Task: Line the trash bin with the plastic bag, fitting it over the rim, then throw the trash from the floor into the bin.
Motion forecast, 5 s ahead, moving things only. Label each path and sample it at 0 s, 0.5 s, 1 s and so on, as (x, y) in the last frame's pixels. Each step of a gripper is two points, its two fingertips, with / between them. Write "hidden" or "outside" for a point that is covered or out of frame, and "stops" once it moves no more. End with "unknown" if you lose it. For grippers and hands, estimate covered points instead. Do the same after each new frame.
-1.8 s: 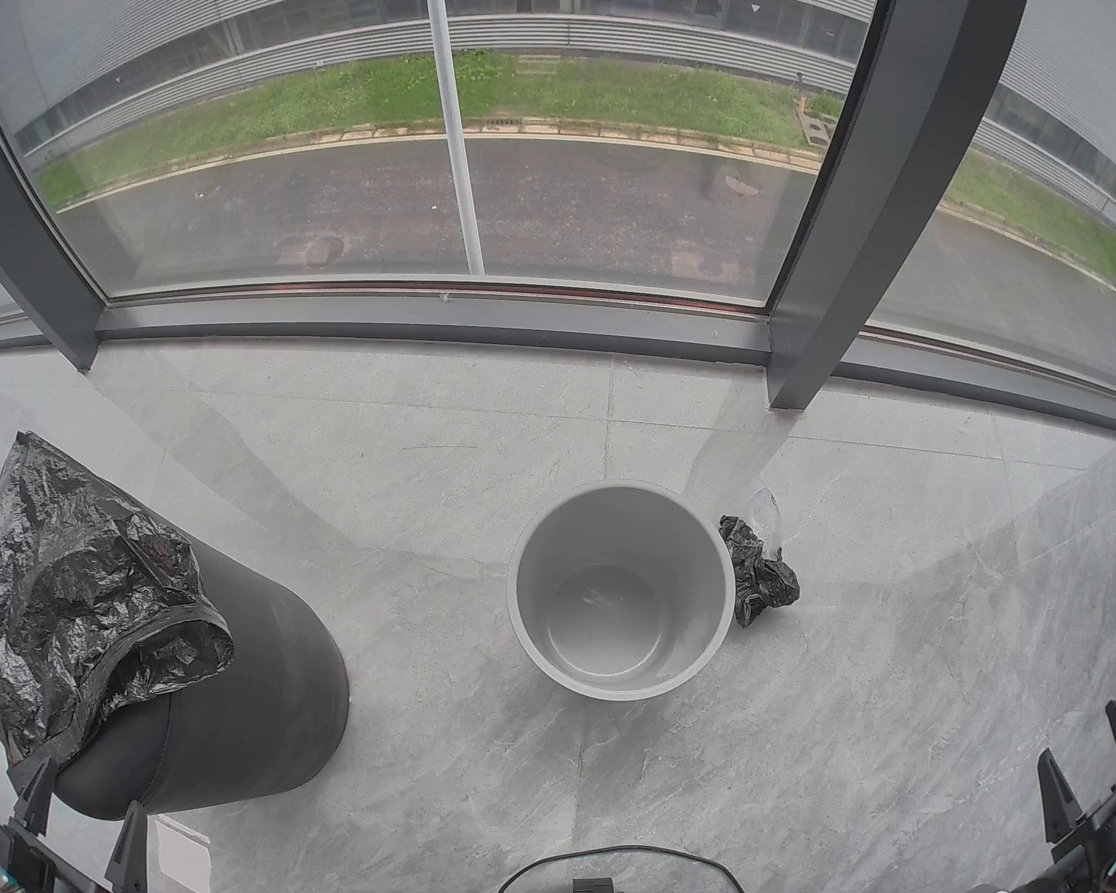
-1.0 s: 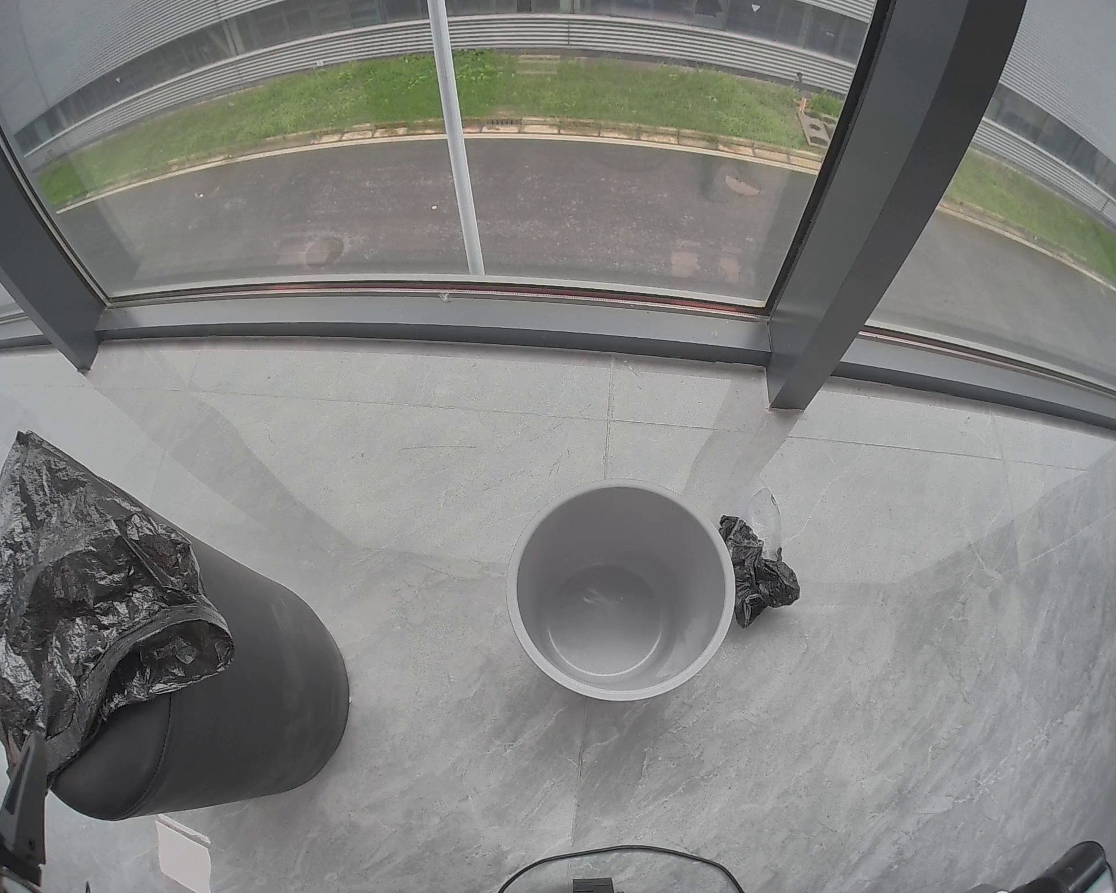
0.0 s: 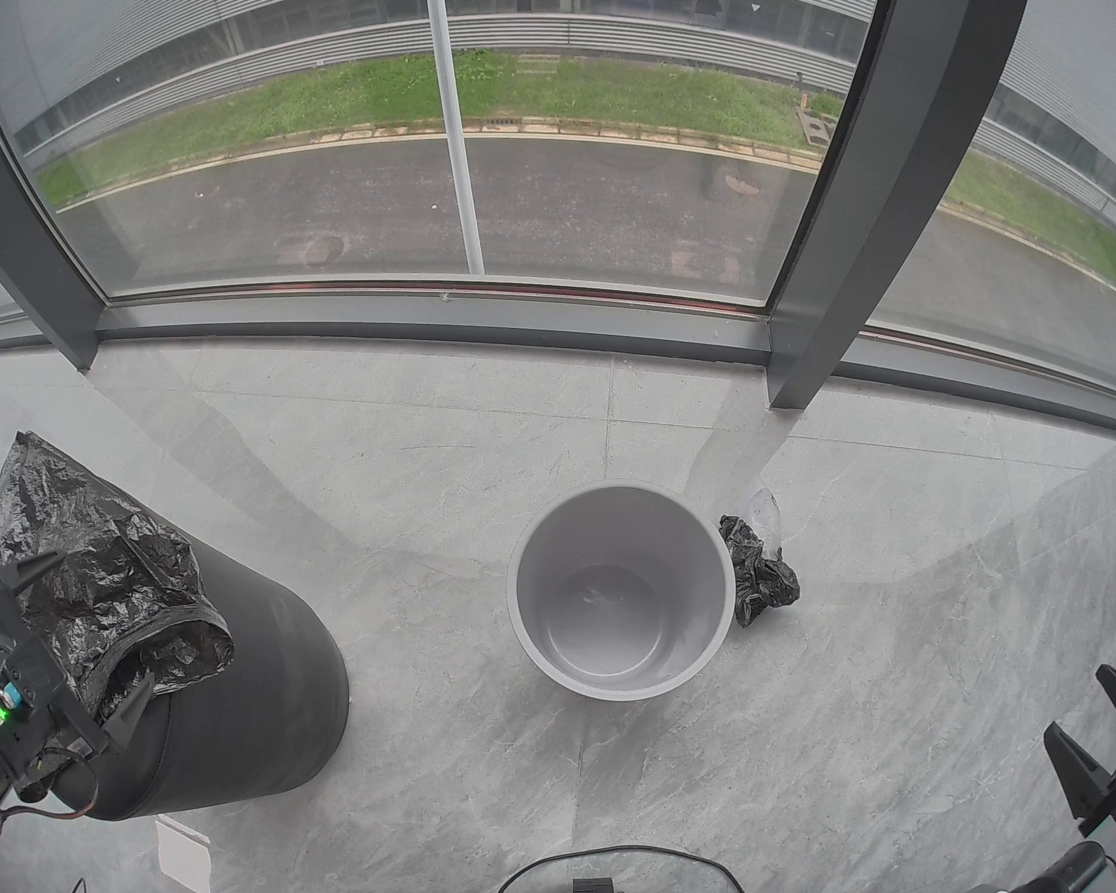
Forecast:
black plastic bin liner: (91, 607) (91, 607) (91, 607) (91, 608) (85, 599) (81, 585) (95, 569) (145, 527) (335, 414) (403, 379) (432, 370)
robot's left gripper: (68, 558)/(150, 675) (101, 527)/(177, 633) (150, 535)/(219, 642) (140, 523)/(211, 623) (169, 558)/(186, 580) (145, 506)/(149, 510) (139, 376)/(143, 376) (207, 320)/(210, 315) (352, 162)/(353, 152) (490, 148)/(493, 137) (507, 153)/(510, 141)
robot's right gripper: (1056, 725)/(1102, 671) (1039, 747)/(1088, 691) (1018, 779)/(1069, 718) (1018, 782)/(1069, 720) (1017, 783)/(1067, 722) (1014, 784)/(1070, 719) (1059, 628)/(1102, 576) (893, 443)/(959, 435) (678, 556)/(782, 504) (556, 618)/(672, 548) (483, 696)/(599, 613)

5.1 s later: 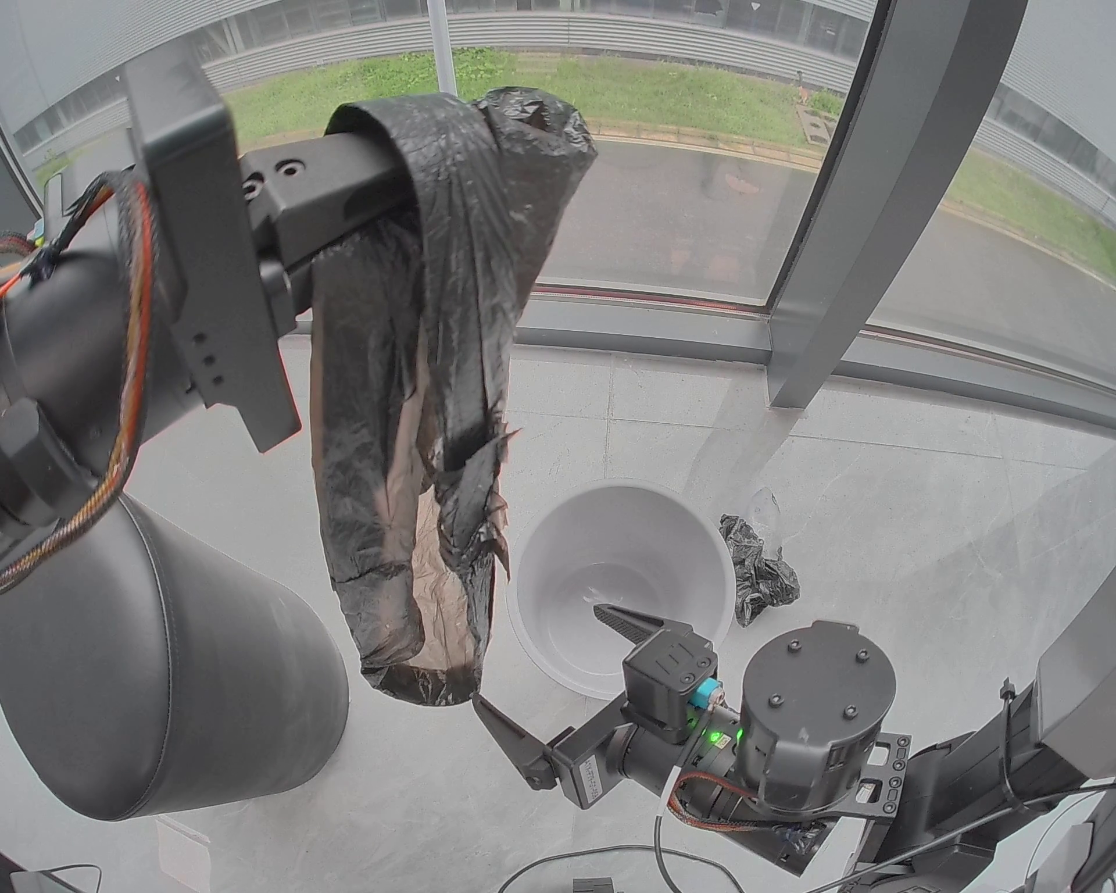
black plastic bin liner: (431, 366) (457, 365) (452, 361) (463, 367) (476, 401) (491, 453) (516, 503) (626, 579) (704, 668) (725, 691) (684, 660)
robot's left gripper: (504, 153)/(507, 141) (498, 150)/(501, 138) (508, 156)/(511, 143) (508, 168)/(511, 155) (510, 288)/(513, 279) (478, 400)/(480, 394) (486, 461)/(488, 456) (514, 590)/(516, 586) (546, 734)/(547, 731) (582, 771)/(583, 769) (579, 713)/(580, 710)
robot's right gripper: (481, 698)/(597, 615) (482, 715)/(595, 637) (483, 642)/(603, 580) (514, 638)/(568, 610) (577, 598)/(582, 595) (673, 576)/(678, 574) (707, 542)/(712, 540) (834, 534)/(838, 532) (920, 603)/(923, 600) (933, 635)/(936, 631) (831, 603)/(834, 601)

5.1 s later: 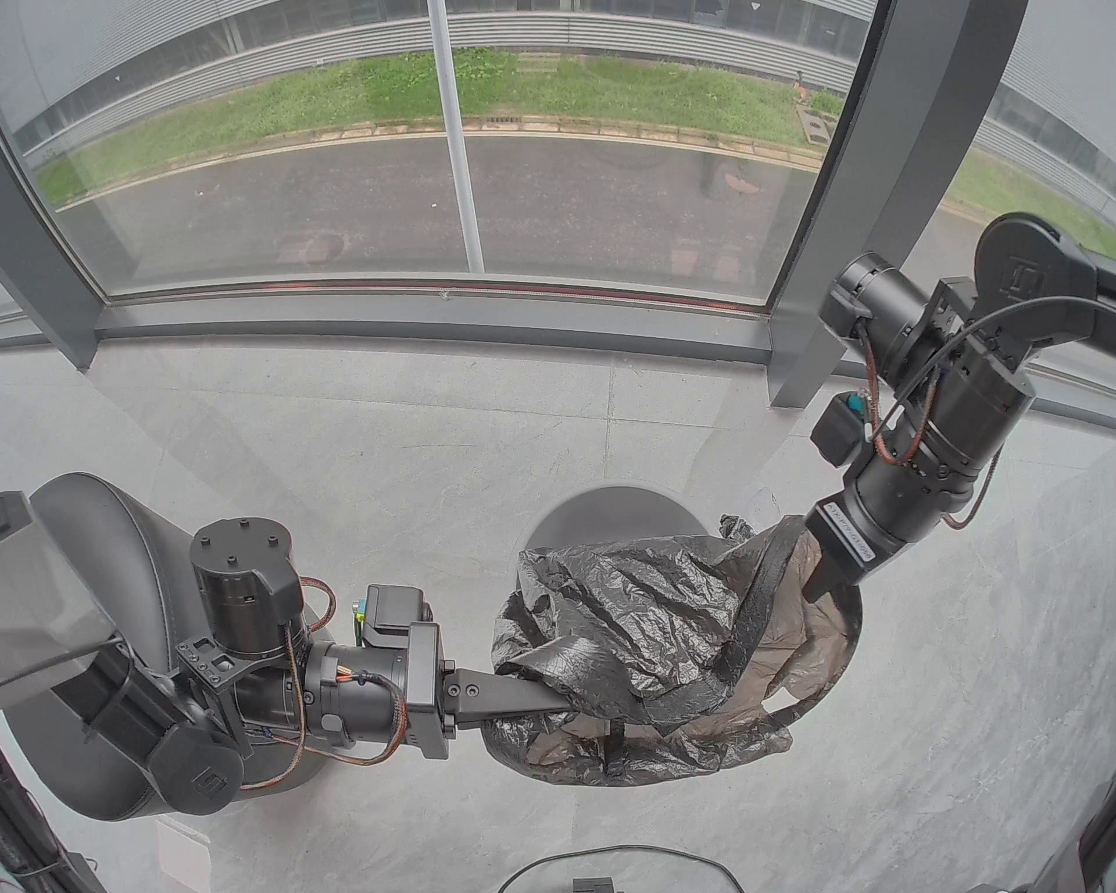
black plastic bin liner: (673, 652) (653, 639) (615, 634) (587, 625) (584, 628) (602, 637) (619, 638) (624, 645) (629, 651) (634, 655) (626, 639)
robot's left gripper: (576, 706)/(577, 704) (566, 674)/(567, 672) (540, 636)/(541, 634) (510, 603)/(510, 600) (509, 595)/(509, 592) (524, 608)/(524, 605) (550, 609)/(550, 605) (562, 635)/(563, 632) (568, 654)/(569, 651) (573, 674)/(573, 670) (555, 633)/(556, 629)
robot's right gripper: (808, 597)/(812, 595) (767, 588)/(771, 587) (706, 567)/(710, 566) (659, 566)/(663, 565) (657, 585)/(661, 584) (714, 616)/(718, 616) (738, 630)/(741, 630) (748, 659)/(751, 658) (751, 673)/(754, 672) (755, 692)/(758, 692) (744, 638)/(747, 637)

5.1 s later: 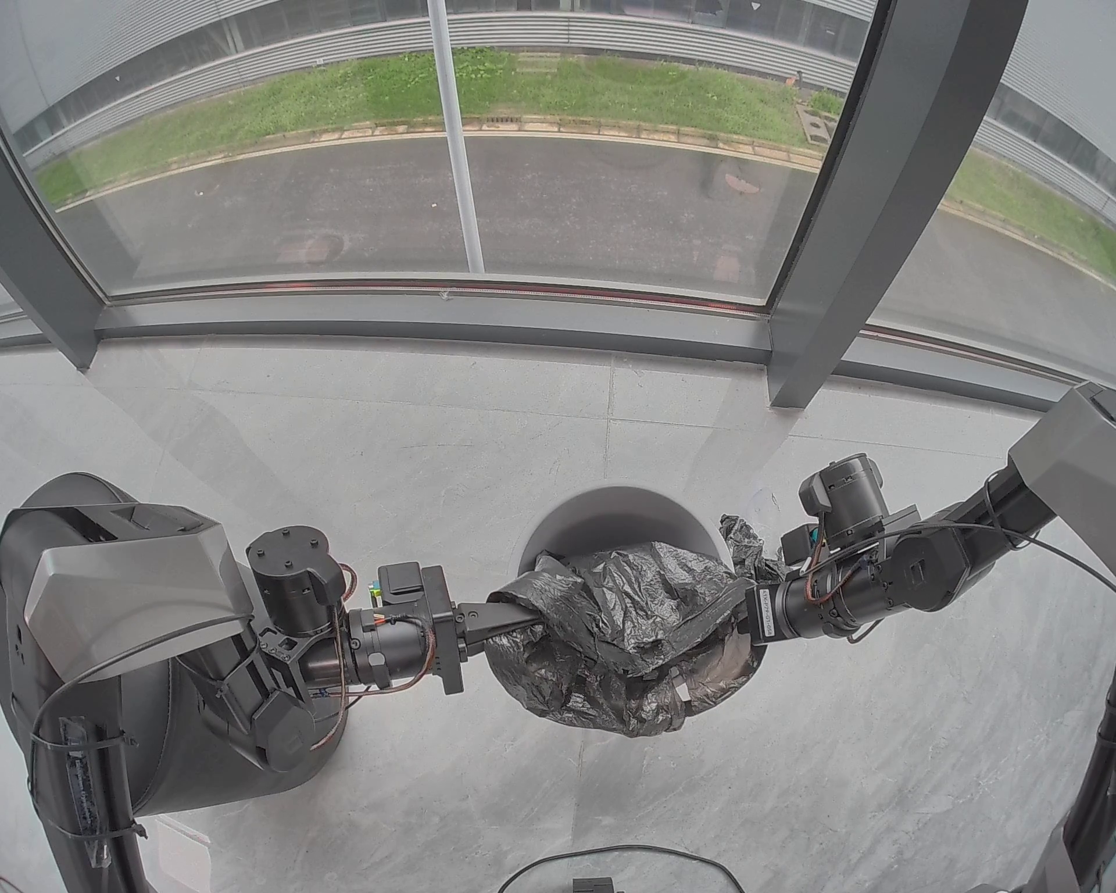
black plastic bin liner: (624, 635) (621, 623) (616, 612) (609, 610) (604, 611) (600, 612) (596, 612) stops
gray round trash bin: (621, 593) (621, 593) (622, 590) (607, 591) (600, 592) (595, 592) stops
robot's left gripper: (549, 620)/(549, 617) (543, 587)/(543, 584) (530, 574)/(530, 572) (526, 570)/(526, 567) stops
robot's right gripper: (741, 629)/(745, 629) (738, 589)/(741, 589) (737, 562)/(740, 561) (729, 560)/(743, 559) (701, 537)/(775, 538) (645, 529)/(728, 522) (587, 574)/(671, 550) (586, 579)/(660, 521) (580, 615)/(648, 546) (571, 635)/(636, 567) (588, 610)/(624, 575)

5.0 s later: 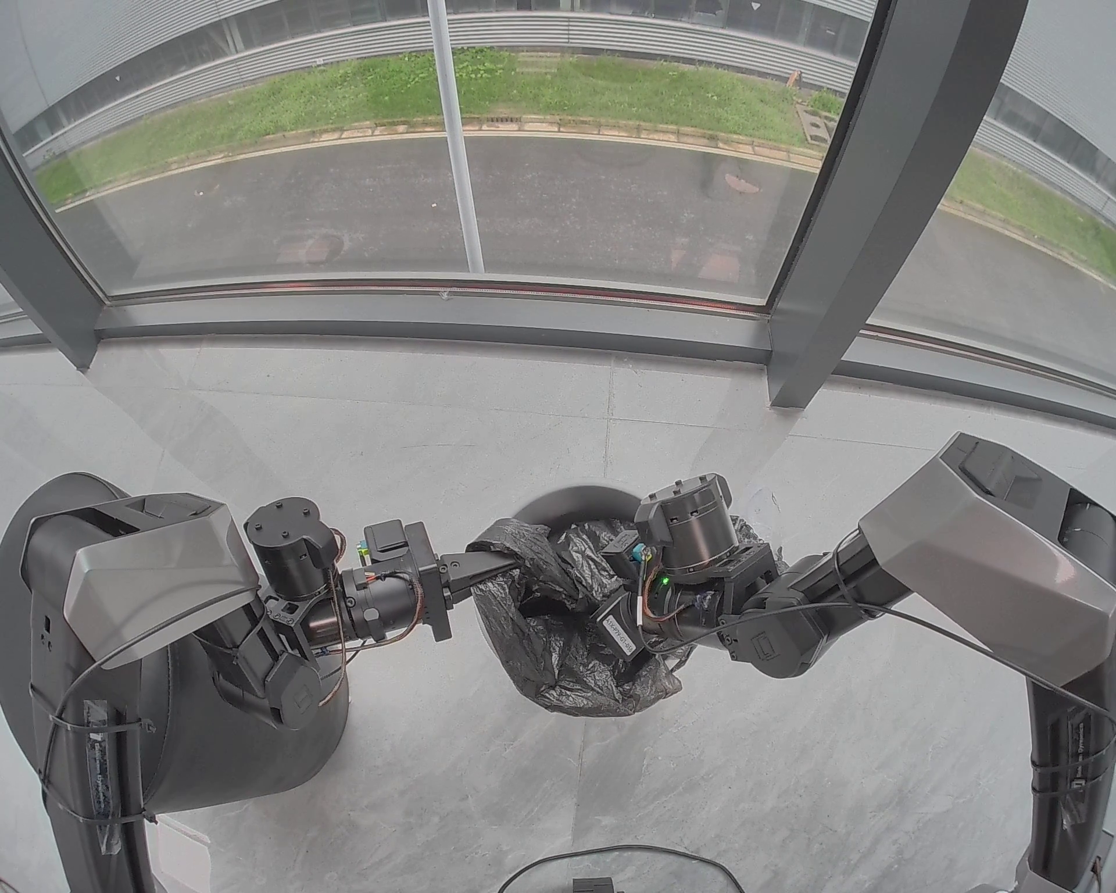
black plastic bin liner: (589, 612) (587, 611) (585, 611) (581, 604) (589, 601) (591, 594) (588, 586) (586, 579) (581, 570) (586, 569) (602, 573)
robot's left gripper: (524, 564)/(524, 561) (526, 563)/(526, 560) (523, 588)/(525, 586) (498, 567)/(500, 567) (508, 571)/(512, 572) (494, 591)/(497, 593) (479, 548)/(482, 550) (463, 541)/(466, 542) (457, 533)/(460, 535) (463, 546)/(466, 547) (432, 534)/(504, 560)
robot's right gripper: (588, 610)/(624, 575) (604, 579)/(607, 576) (614, 552)/(617, 549) (615, 540)/(618, 538) (621, 522)/(625, 520) (633, 489)/(637, 487) (627, 478)/(631, 476) (632, 465)/(636, 463) (625, 448)/(628, 447) (625, 449)/(628, 448) (585, 458)/(661, 422)

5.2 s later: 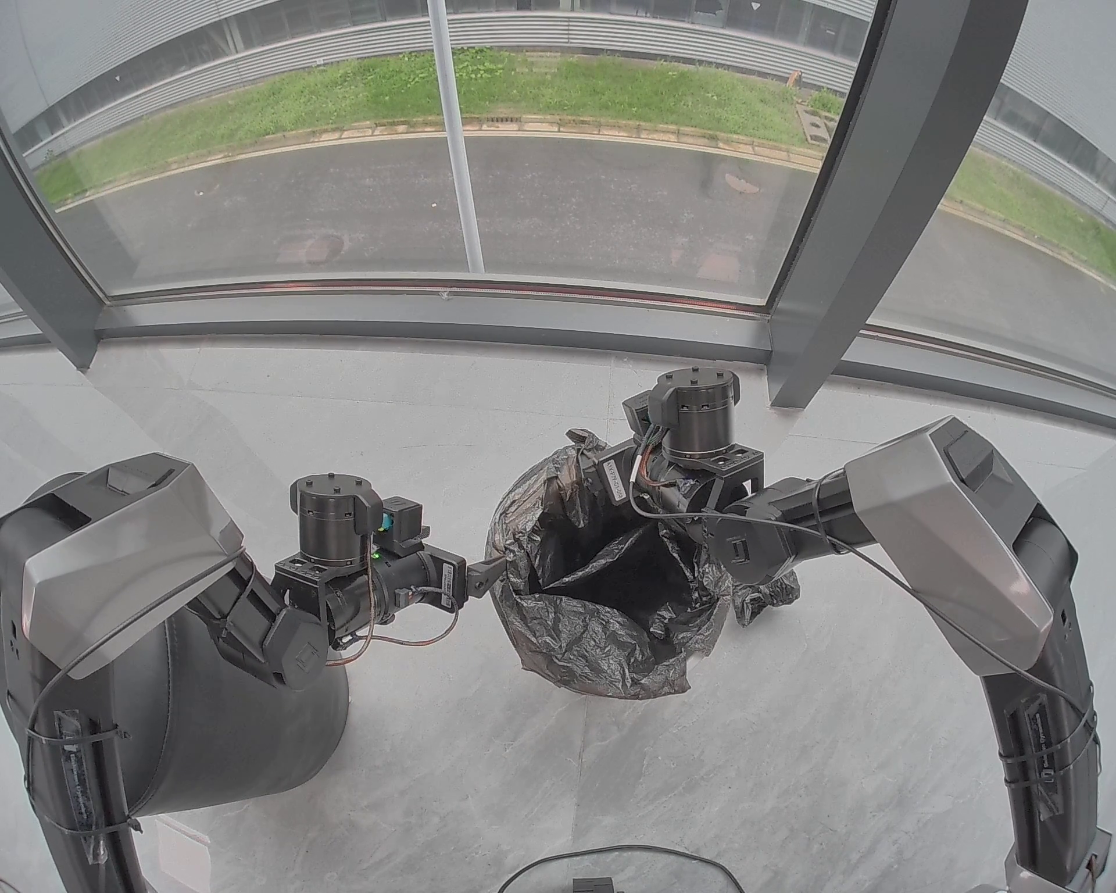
robot's left gripper: (433, 535)/(506, 561) (425, 586)/(498, 612) (426, 647)/(497, 671) (436, 580)/(517, 594) (479, 592)/(571, 608) (543, 568)/(637, 594) (517, 536)/(608, 567) (536, 586)/(621, 620) (538, 595)/(621, 629) (530, 529)/(631, 563) (380, 498)/(473, 498)
robot's right gripper: (585, 453)/(663, 418) (596, 489)/(676, 453) (615, 470)/(703, 447) (667, 384)/(755, 393) (704, 343)/(788, 358) (702, 354)/(786, 368) (700, 359)/(784, 372) (703, 358)/(786, 371) (699, 368)/(781, 379) (696, 381)/(777, 391) (729, 452)/(805, 455)

